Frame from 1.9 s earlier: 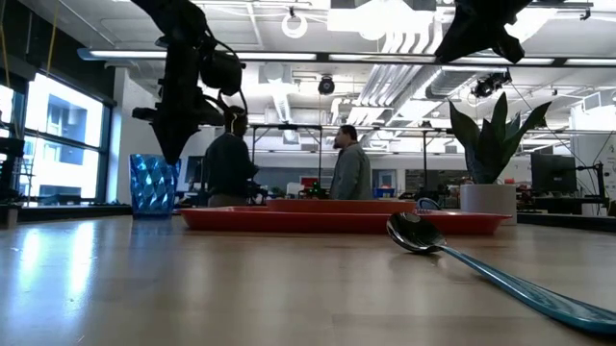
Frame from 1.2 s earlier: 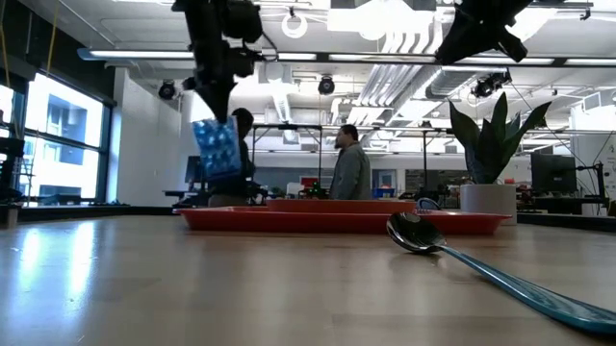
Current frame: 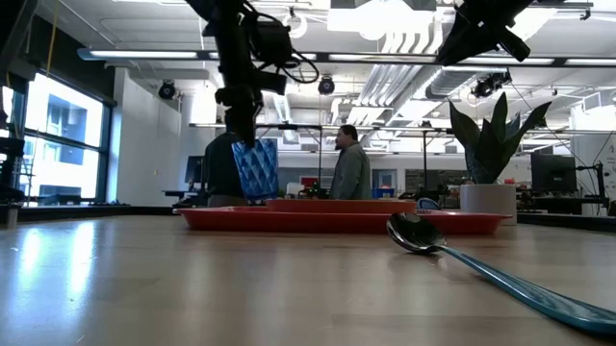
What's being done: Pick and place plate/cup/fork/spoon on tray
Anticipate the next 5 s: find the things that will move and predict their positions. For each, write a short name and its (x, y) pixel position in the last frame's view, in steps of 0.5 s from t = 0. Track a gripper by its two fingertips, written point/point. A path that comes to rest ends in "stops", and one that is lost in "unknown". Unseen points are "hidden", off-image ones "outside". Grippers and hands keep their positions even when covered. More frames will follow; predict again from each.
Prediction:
blue textured cup: (256, 169) (253, 185) stops
robot's left gripper: (252, 147)/(252, 147) (249, 165)/(249, 165) (249, 165)/(248, 165) (250, 164)/(248, 165) (249, 162)/(247, 164) (260, 138)/(259, 139) (245, 103)/(246, 101) (241, 60)/(242, 55) (217, 45)/(217, 38) (209, 43)/(207, 37) (209, 43)/(207, 37)
robot's right gripper: (439, 61)/(443, 65) (441, 64)/(446, 68) (442, 65)/(447, 68) (442, 65)/(447, 69) (444, 66)/(448, 70) (443, 66)/(448, 70) (443, 64)/(447, 68) outside/(411, 1) outside outside (387, 5)/(396, 14)

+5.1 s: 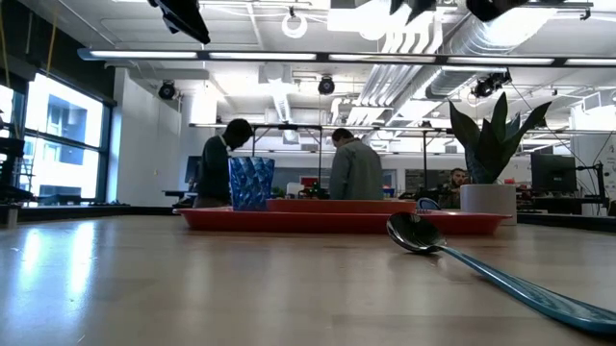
metallic blue spoon: (497, 274) (497, 274) (497, 274) (497, 274) (493, 267) (484, 249) (475, 232) (445, 175) (415, 118) (394, 71) (412, 75)
robot's right gripper: (397, 20)/(406, 28) (412, 77)/(424, 83) (431, 129)/(457, 136) (431, 194)/(460, 199) (432, 256)/(463, 258) (453, 265)/(456, 265) (427, 226)/(428, 226) (395, 141)/(395, 141) (389, 95)/(389, 95) (380, 68)/(380, 68) (411, 80)/(411, 80)

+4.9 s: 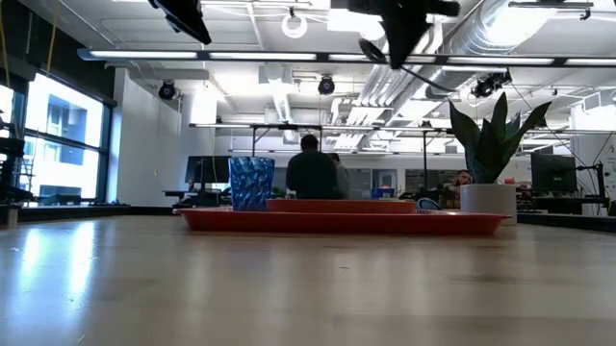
metallic blue spoon: (405, 67) (441, 106) (430, 149) (426, 172) (421, 193) hidden hidden hidden hidden hidden hidden
robot's left gripper: (210, 43)/(207, 38) (218, 43)/(217, 40) (217, 47)/(217, 45) (221, 51)/(222, 49) (218, 56)/(220, 54) (218, 63)/(220, 62) (222, 71)/(223, 70) stops
robot's right gripper: (395, 67)/(395, 67) (436, 107)/(436, 107) (429, 153)/(429, 153) (427, 170)/(427, 170) (420, 199)/(420, 199) (420, 212)/(420, 212) (422, 218)/(422, 218) (423, 223)/(423, 223) (421, 224)/(425, 224) (418, 218)/(425, 218) (417, 218)/(423, 219)

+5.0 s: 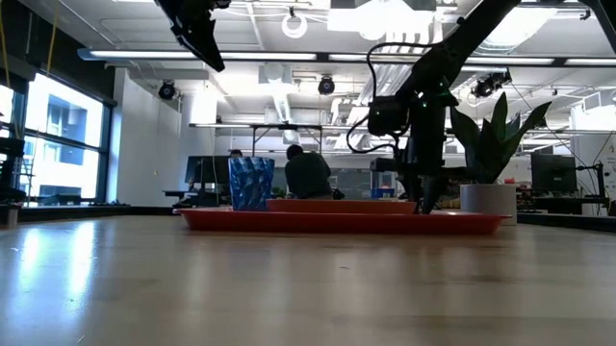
robot's left gripper: (222, 71)/(223, 70) (222, 71)/(223, 70) (228, 66)/(229, 63) (225, 54)/(226, 46) (176, 53)/(173, 43) (155, 81)/(150, 72) (153, 115)/(150, 106) stops
robot's right gripper: (417, 218)/(423, 219) (415, 204)/(422, 205) (405, 167)/(411, 169) (358, 89)/(362, 94) (336, 32)/(339, 39) (331, 10)/(333, 18) outside outside (504, 13)/(501, 20) (478, 97)/(476, 103) (479, 95)/(476, 101)

